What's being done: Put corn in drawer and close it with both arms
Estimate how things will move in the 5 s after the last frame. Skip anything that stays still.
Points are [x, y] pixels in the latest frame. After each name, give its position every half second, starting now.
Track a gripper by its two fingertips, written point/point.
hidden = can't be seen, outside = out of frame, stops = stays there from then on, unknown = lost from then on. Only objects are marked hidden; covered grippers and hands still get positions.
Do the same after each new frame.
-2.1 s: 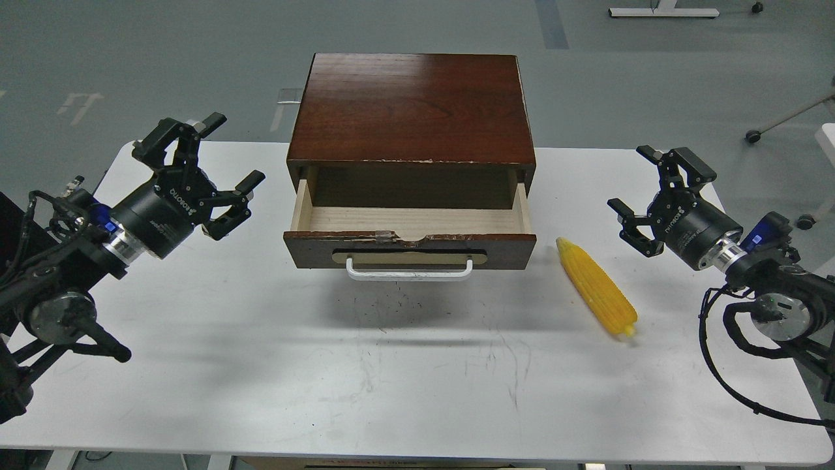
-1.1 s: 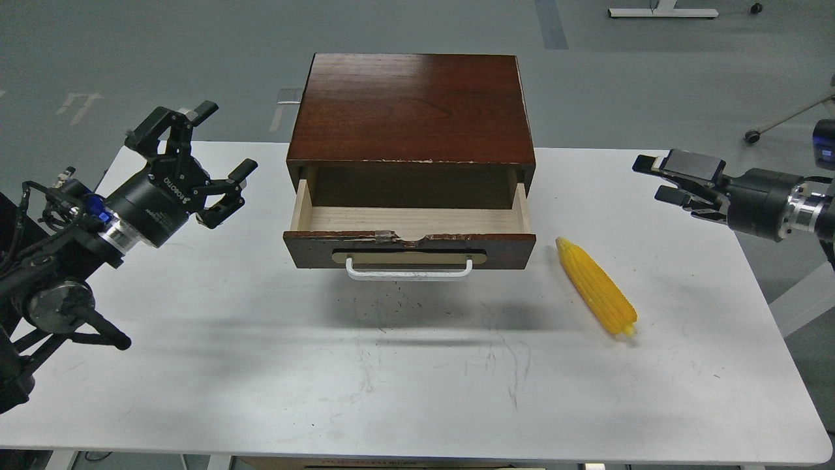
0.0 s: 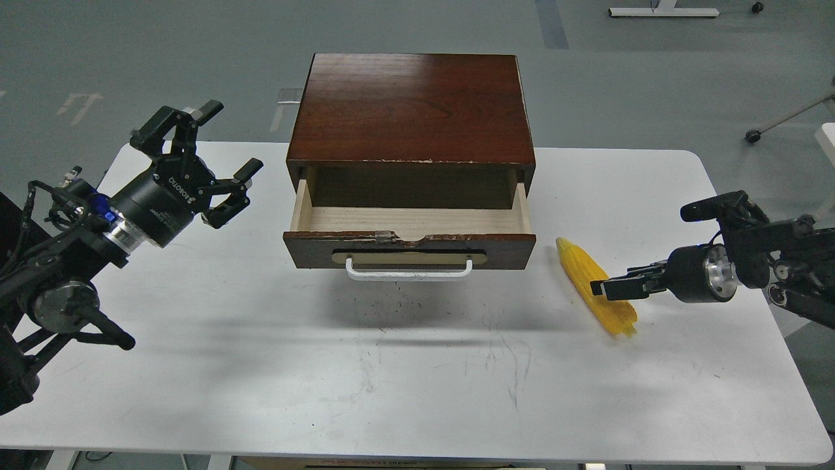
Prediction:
yellow corn cob: [596, 286] [609, 224] [599, 142] [483, 102] [415, 174] [425, 190] [437, 203] [437, 210] stops
robot's left gripper: [210, 98]/[251, 151] [208, 97]/[249, 150] [209, 96]/[250, 149] [204, 91]/[247, 144] [204, 91]/[247, 144] [202, 90]/[245, 144] [203, 90]/[246, 144] [209, 94]/[252, 147] [208, 98]/[249, 150] [262, 16]/[282, 73] [474, 241]/[451, 210]
robot's right gripper: [595, 289]/[624, 279] [615, 285]/[622, 283] [621, 124]/[630, 122] [476, 140]/[484, 132] [452, 192]/[456, 179] [441, 226]/[454, 180] [424, 164]/[452, 117] [575, 28]/[597, 60] [662, 116]/[641, 165] [644, 142]/[623, 189] [645, 149]/[625, 196]

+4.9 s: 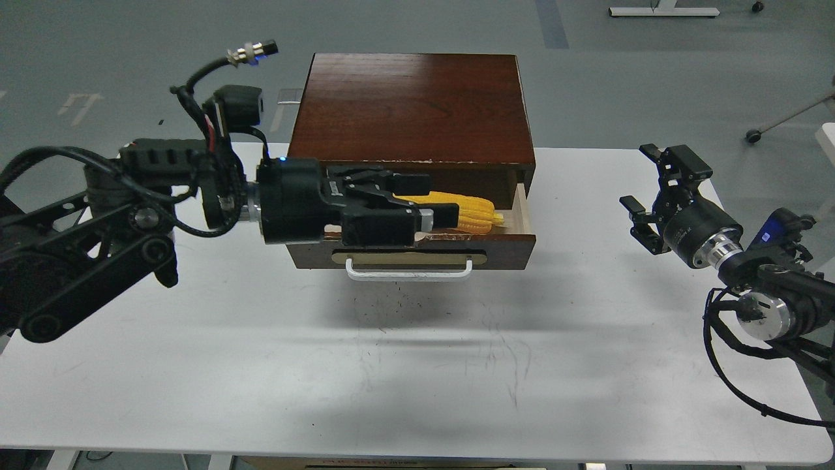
yellow corn cob: [437, 210] [437, 210] [437, 210] [437, 208] [436, 202] [436, 188] [434, 174] [434, 170] [434, 167] [434, 163] hidden
wooden drawer with white handle: [410, 222] [410, 222] [410, 222] [409, 220] [408, 214] [408, 201] [410, 187] [410, 183] [410, 180] stops
robot's left gripper: [463, 220]/[441, 193] [458, 326]/[458, 326] [431, 298]/[431, 298] [416, 286]/[416, 286] [410, 272]/[410, 272] [406, 256]/[406, 256] [395, 236]/[395, 236] [397, 228]/[397, 228] [387, 225]/[387, 225] stops
robot's right gripper: [645, 148]/[625, 195] [646, 151]/[626, 198] [645, 156]/[626, 203] [647, 157]/[628, 203] [646, 159]/[628, 206] [648, 163]/[629, 209] [648, 170]/[630, 216] stops

